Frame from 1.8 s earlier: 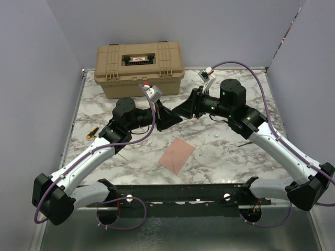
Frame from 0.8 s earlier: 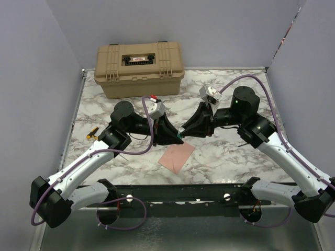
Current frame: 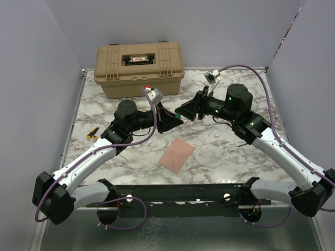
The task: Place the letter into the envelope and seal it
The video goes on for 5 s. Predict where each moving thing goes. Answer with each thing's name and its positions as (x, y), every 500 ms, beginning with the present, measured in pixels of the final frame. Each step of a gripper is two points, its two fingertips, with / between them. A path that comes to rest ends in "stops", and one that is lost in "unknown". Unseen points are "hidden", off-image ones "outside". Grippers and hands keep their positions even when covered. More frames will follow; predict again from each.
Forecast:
green and white glue stick: (178, 117) (178, 118) (180, 128) (180, 126) (178, 115) (176, 105) (177, 102) (176, 100) (178, 110) (181, 122) (180, 125)
robot's left gripper: (182, 119)/(183, 120) (183, 120)/(184, 121) (184, 129)/(185, 130) (183, 141)/(183, 143) (183, 118)/(183, 119) (181, 104)/(182, 104) (182, 105)/(183, 105) (180, 103)/(181, 103) (171, 105)/(181, 104) (178, 119)/(182, 119) (180, 125)/(181, 125)
robot's right gripper: (175, 110)/(181, 106) (174, 112)/(178, 108) (178, 120)/(178, 120) (178, 134)/(178, 133) (183, 111)/(192, 103) (183, 113)/(191, 108) (178, 111)/(182, 108) (177, 109)/(178, 108) (180, 116)/(181, 116) (182, 125)/(183, 125) (182, 129)/(182, 129)

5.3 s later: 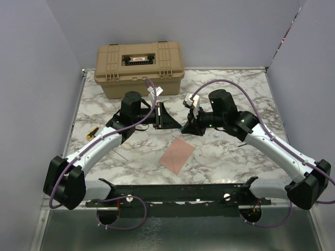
green and white glue stick: (180, 127) (172, 121) (166, 117) (164, 119) (164, 119) (164, 119) (169, 117) (174, 115) (176, 113) stops
robot's left gripper: (180, 126)/(181, 126) (174, 120)/(175, 120) (166, 117)/(167, 117) (166, 118)/(167, 118) (166, 119)/(168, 118) (166, 119)/(168, 118) (171, 117)/(173, 116) (175, 114)/(176, 114) (177, 112)/(177, 112) stops
robot's right gripper: (182, 130)/(182, 129) (182, 128)/(192, 119) (208, 124)/(220, 126) (214, 132)/(222, 134) (216, 135)/(221, 136) (217, 135)/(218, 135) (204, 114)/(205, 114) (193, 111)/(193, 111) (189, 113)/(189, 113) (187, 114)/(187, 114) (185, 113)/(185, 113)

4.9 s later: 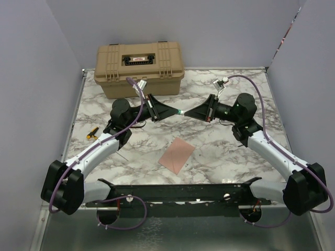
green and white glue stick: (177, 111) (176, 109) (175, 109) (174, 105) (173, 104) (173, 105) (174, 105) (172, 111) (170, 114) stops
small white glue cap: hidden (184, 111) (183, 110) (181, 107) (181, 105) (181, 107) (182, 108) (180, 113) stops
robot's left gripper: (177, 110)/(178, 110) (177, 108)/(177, 108) (177, 107)/(177, 107) (175, 104)/(175, 104) (176, 103)/(176, 104) (177, 105)/(177, 105) (179, 107)/(179, 108) (175, 111)/(175, 112) (172, 113)/(172, 113) stops
robot's right gripper: (185, 114)/(185, 114) (184, 112)/(184, 111) (183, 110)/(183, 110) (180, 107)/(180, 107) (179, 105)/(179, 106) (179, 107)/(179, 108) (180, 109)/(180, 109) (183, 115)/(182, 117) (184, 115)/(183, 117) (180, 112)/(179, 115) (178, 113)/(178, 114)

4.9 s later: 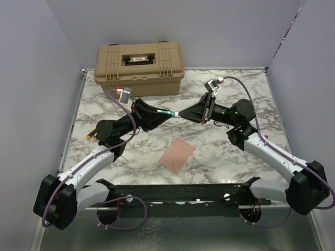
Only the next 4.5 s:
green and white glue stick: (169, 113) (168, 110) (168, 107) (171, 109) (170, 111) (168, 119) (164, 126) stops
small white glue cap: (177, 115) (177, 111) (177, 109) hidden hidden hidden hidden (170, 124) stops
robot's left gripper: (171, 112)/(171, 113) (172, 110)/(172, 111) (172, 106)/(172, 108) (174, 108)/(175, 109) (174, 107)/(176, 110) (144, 120)/(158, 115) (138, 124)/(153, 119) (139, 116)/(156, 114) (114, 100)/(136, 98) (93, 102)/(117, 100)
robot's right gripper: (179, 113)/(178, 114) (177, 111)/(177, 111) (176, 109)/(176, 109) (175, 112)/(174, 113) (175, 113)/(175, 113) (170, 120)/(171, 121) (164, 126)/(166, 128) (166, 123)/(176, 130) (204, 109)/(221, 116) (245, 99)/(263, 108)

